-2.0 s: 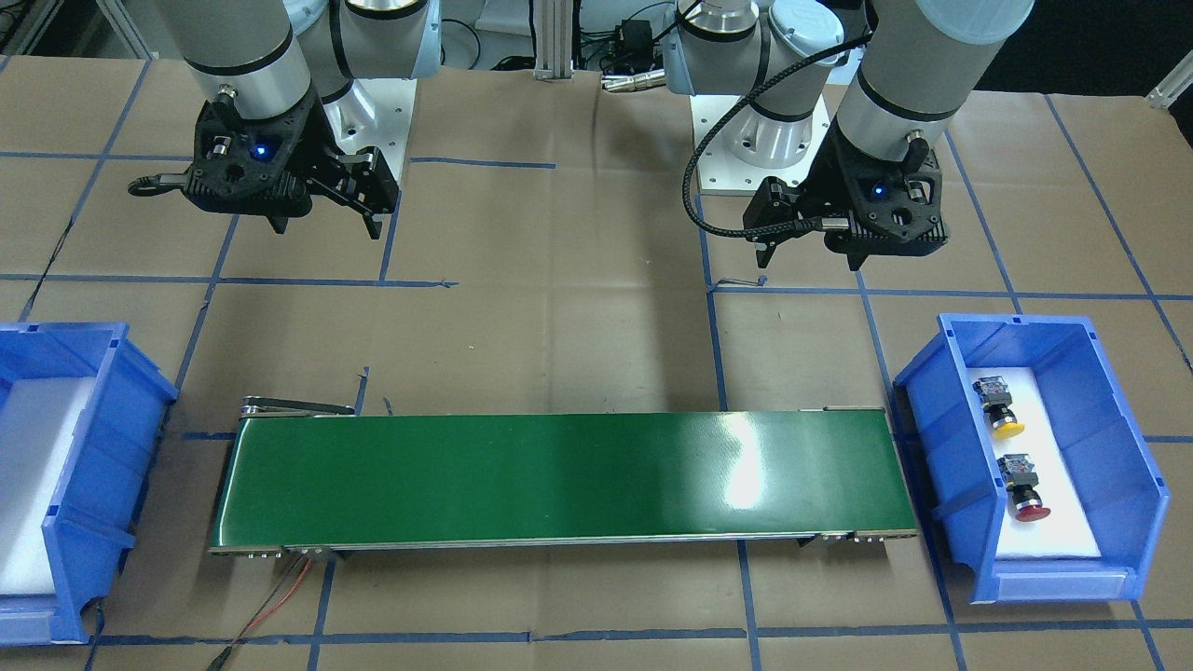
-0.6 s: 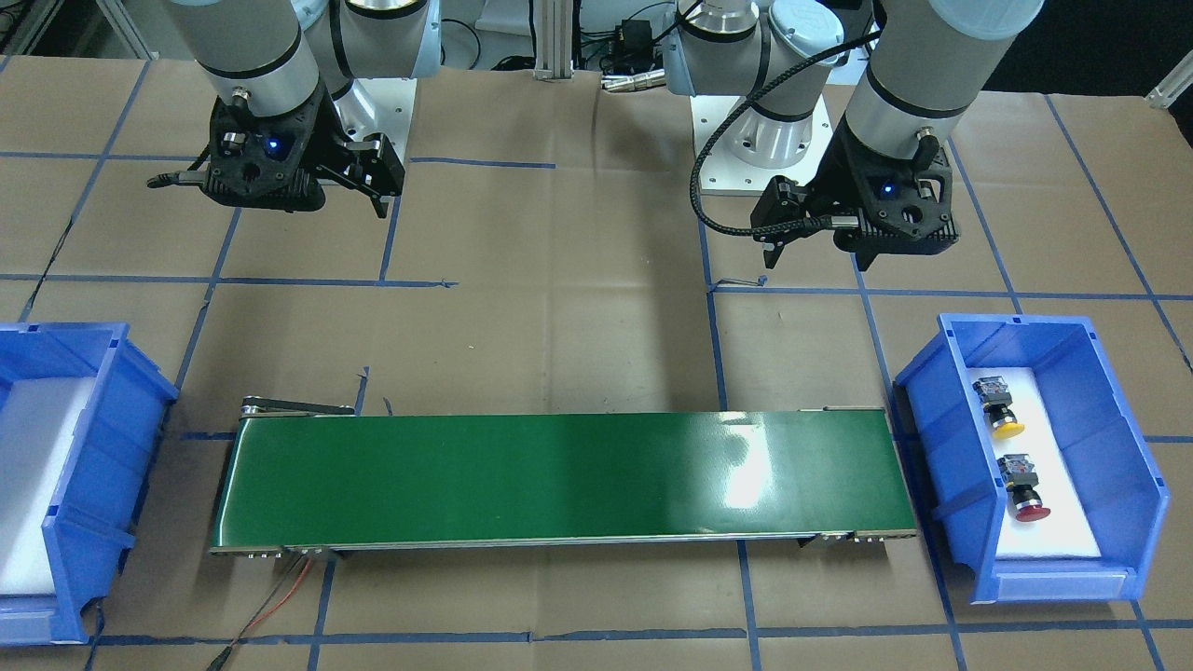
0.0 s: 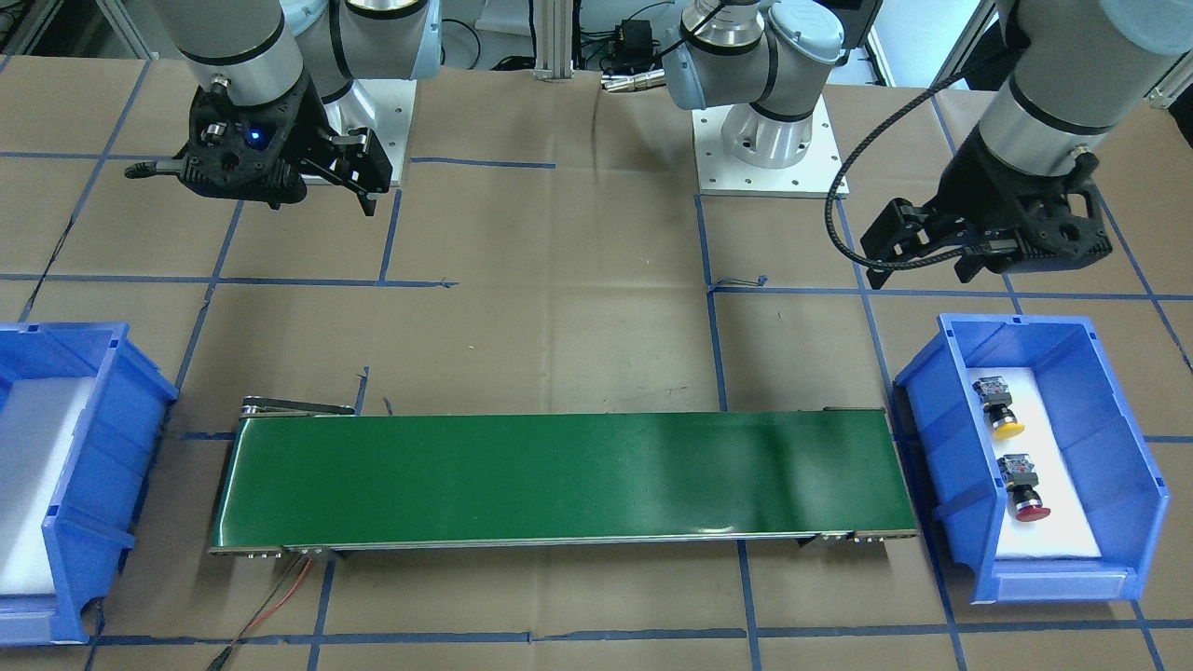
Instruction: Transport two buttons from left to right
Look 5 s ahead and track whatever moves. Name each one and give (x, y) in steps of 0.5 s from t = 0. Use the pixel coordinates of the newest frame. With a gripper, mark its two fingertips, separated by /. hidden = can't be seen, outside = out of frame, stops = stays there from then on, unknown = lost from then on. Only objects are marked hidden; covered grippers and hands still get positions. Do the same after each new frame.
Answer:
yellow push button: (997, 406) (997, 406) (997, 406) (997, 406) (997, 406) (997, 406) (998, 406) (1000, 401) (1009, 396) (1049, 390) (1089, 384)
robot's left gripper: (953, 277)/(872, 283) (1019, 290)/(942, 294) (1101, 301)/(1031, 305) (1106, 346)/(1040, 349) (1074, 389)/(1012, 390) (1038, 400)/(978, 402) (1015, 406)/(957, 408) (1014, 407)/(962, 408) (1009, 402)/(982, 404) (1074, 373)/(1044, 374) (1121, 369)/(1086, 369)

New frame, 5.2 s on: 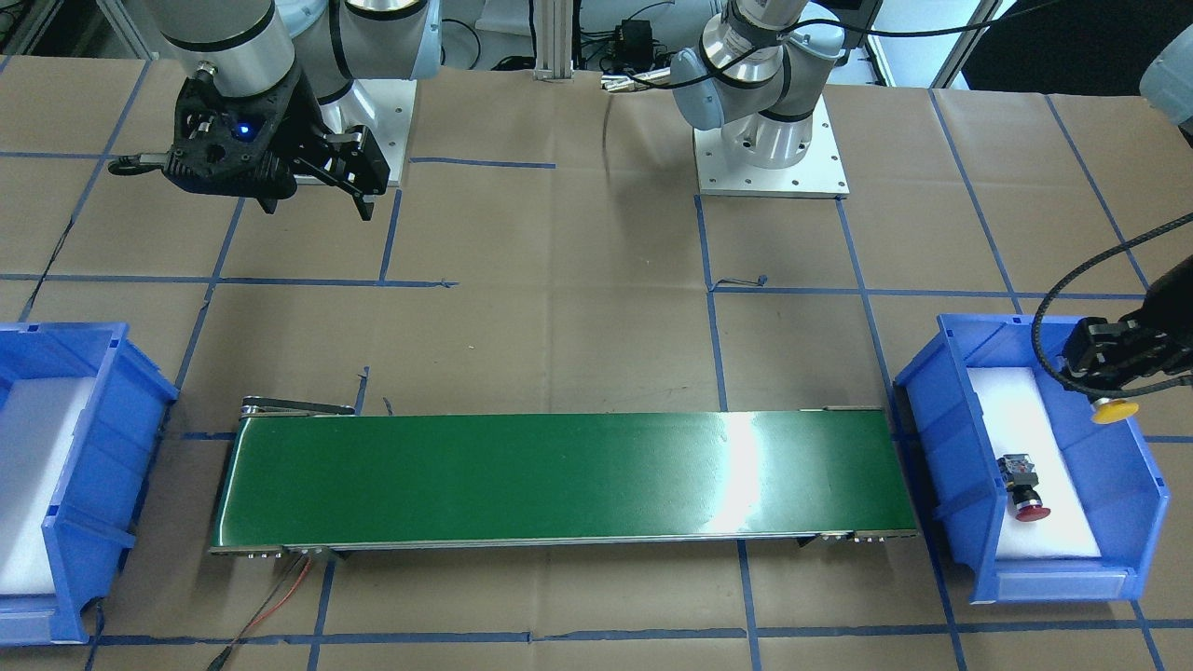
yellow push button: (1104, 382) (977, 410) (865, 446) (827, 459) (811, 465) (795, 471) (779, 473) (760, 472) (743, 472) (728, 472) (711, 472)
robot's left gripper: (1100, 383)/(1063, 382) (982, 408)/(946, 408) (863, 435)/(828, 436) (826, 470)/(794, 471) (820, 469)/(789, 468) (835, 465)/(775, 464) (877, 442)/(798, 441) (911, 360)/(823, 358) (958, 350)/(871, 349) (1072, 357)/(988, 353) (1144, 394)/(1063, 389)

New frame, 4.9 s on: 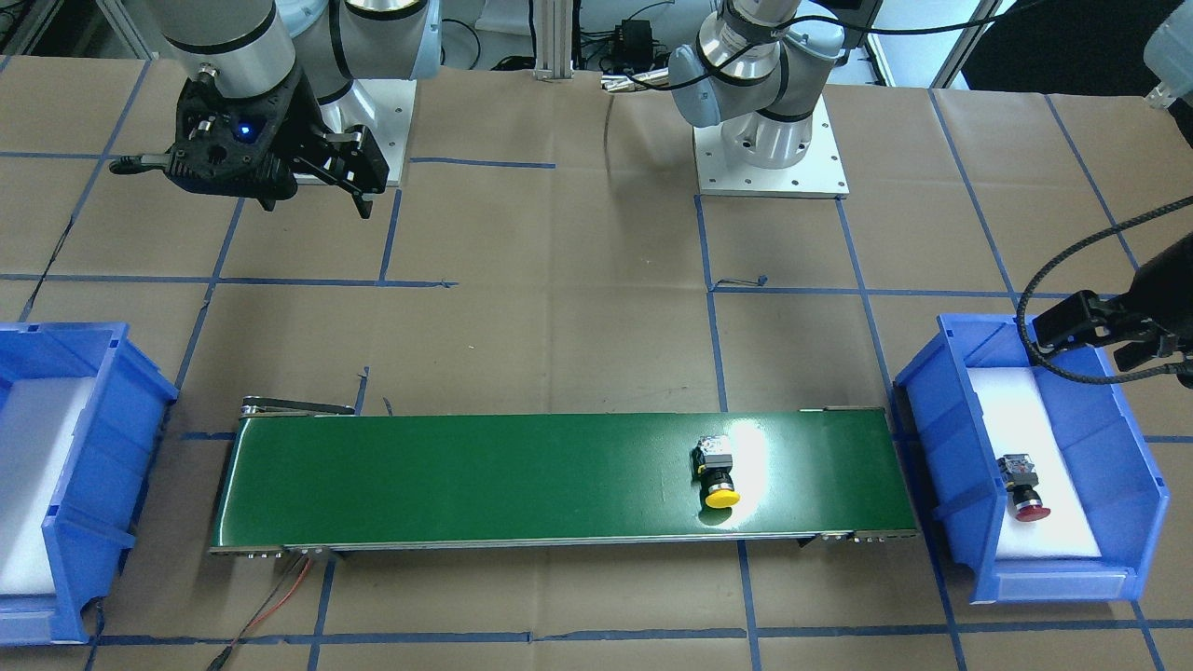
yellow push button: (716, 472) (692, 472) (674, 472) (656, 473) (637, 474) (618, 475) (599, 475) (580, 475) (560, 475) (541, 475) (523, 475)
red push button: (1021, 486) (1021, 486) (1021, 486) (1021, 486) (1021, 486) (1022, 486) (1026, 485) (1037, 479) (1049, 464) (1038, 426) (1027, 388)
robot's left gripper: (1133, 379)/(1052, 375) (1162, 444)/(1082, 440) (1132, 475)/(1057, 471) (1089, 485)/(1018, 482) (1073, 486)/(1007, 485) (1062, 490)/(998, 489) (1052, 491)/(993, 490) (1036, 489)/(1008, 489) (1063, 470)/(1033, 469) (1105, 391)/(1072, 390) (1056, 376)/(1022, 375)
robot's right gripper: (364, 215)/(276, 207) (364, 215)/(276, 207) (363, 215)/(275, 208) (362, 216)/(274, 209) (362, 217)/(275, 209) (363, 217)/(275, 210) (364, 220)/(277, 213) (364, 262)/(275, 256) (367, 298)/(280, 293) (372, 349)/(287, 343) (384, 411)/(301, 405)

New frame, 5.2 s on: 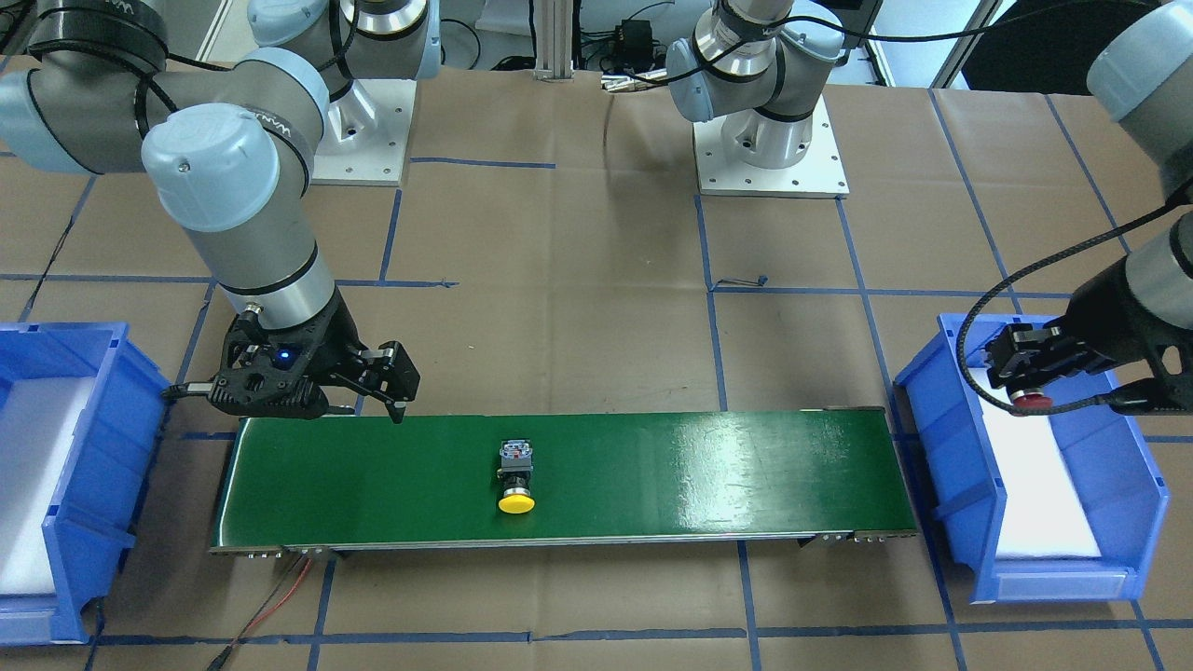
yellow push button: (516, 475) (500, 476) (485, 477) (465, 478) (443, 478) (422, 479) (404, 480) (386, 480) (370, 482) (359, 486) (175, 472)
red push button: (1023, 375) (961, 398) (898, 421) (869, 438) (850, 452) (831, 462) (813, 461) (794, 461) (777, 460) (765, 460) (746, 460)
robot's left gripper: (1023, 380)/(988, 381) (932, 387)/(899, 389) (887, 431)/(855, 433) (873, 448)/(842, 449) (856, 458)/(825, 460) (887, 459)/(820, 462) (905, 398)/(825, 399) (863, 279)/(779, 281) (856, 250)/(773, 252) stops
robot's right gripper: (396, 418)/(315, 414) (404, 428)/(324, 425) (400, 432)/(321, 429) (399, 437)/(322, 433) (401, 446)/(324, 442) (408, 463)/(332, 458) (414, 484)/(339, 480) (423, 480)/(350, 475) (417, 463)/(362, 460) (388, 469)/(354, 466) (259, 457)/(220, 454)

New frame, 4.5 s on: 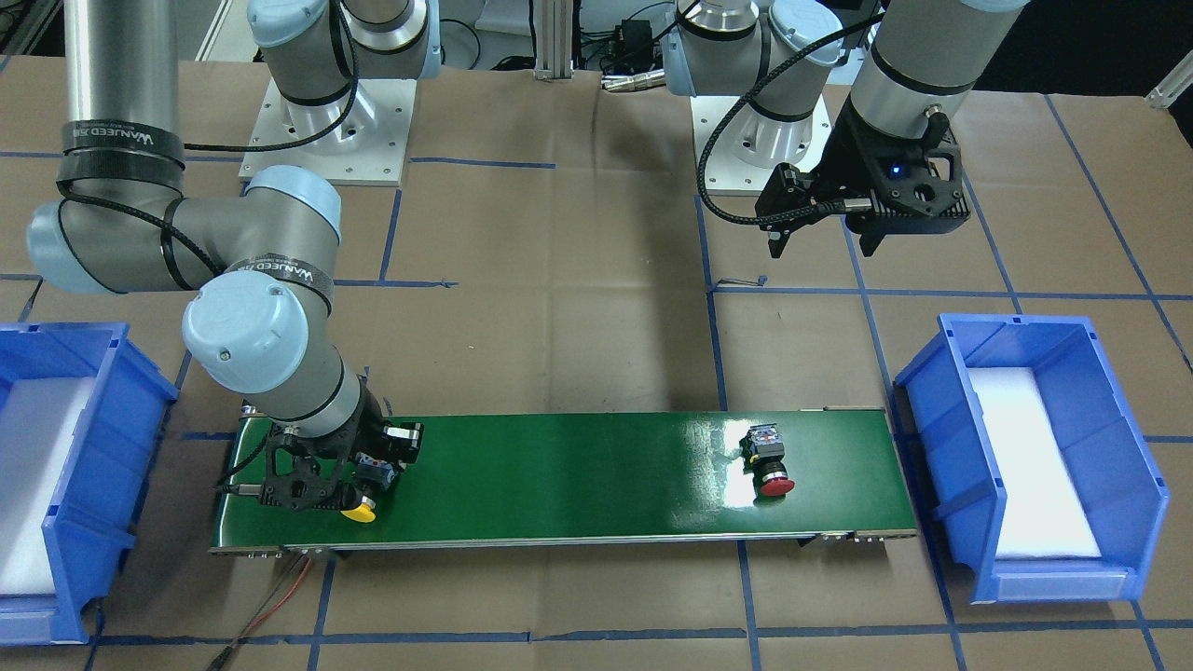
yellow push button: (367, 486) (184, 472) (8, 458) hidden hidden hidden (57, 432) stops
red push button: (766, 460) (747, 460) (728, 460) (710, 462) (693, 462) (676, 462) (657, 462) (639, 463) (621, 464) (603, 464) (584, 464)
robot's right gripper: (389, 468)/(355, 466) (269, 459)/(231, 455) (18, 433)/outside outside (29, 420)/outside (73, 417)/(39, 424) (90, 411)/(57, 418) (95, 409)/(36, 422) (33, 412)/outside outside (71, 394)/outside

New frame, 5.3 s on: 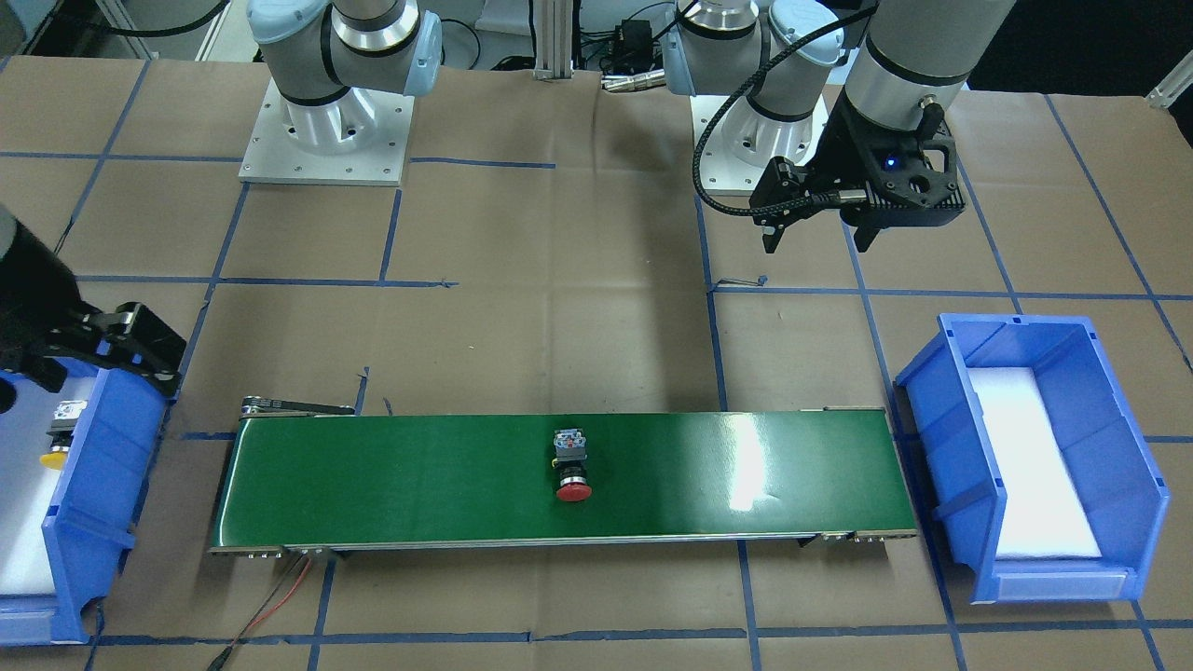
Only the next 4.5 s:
red push button: (572, 464) (552, 465) (533, 466) (513, 466) (494, 466) (478, 466) (459, 467) (440, 468) (422, 469) (405, 470)
robot's right gripper: (165, 391)/(59, 387) (290, 381)/(187, 380) (328, 382)/(236, 379) (363, 411)/(282, 406) (370, 428)/(292, 420) (369, 444)/(290, 436) (380, 467)/(301, 460) (432, 472)/(354, 469) (448, 454)/(374, 449) (448, 463)/(378, 459)

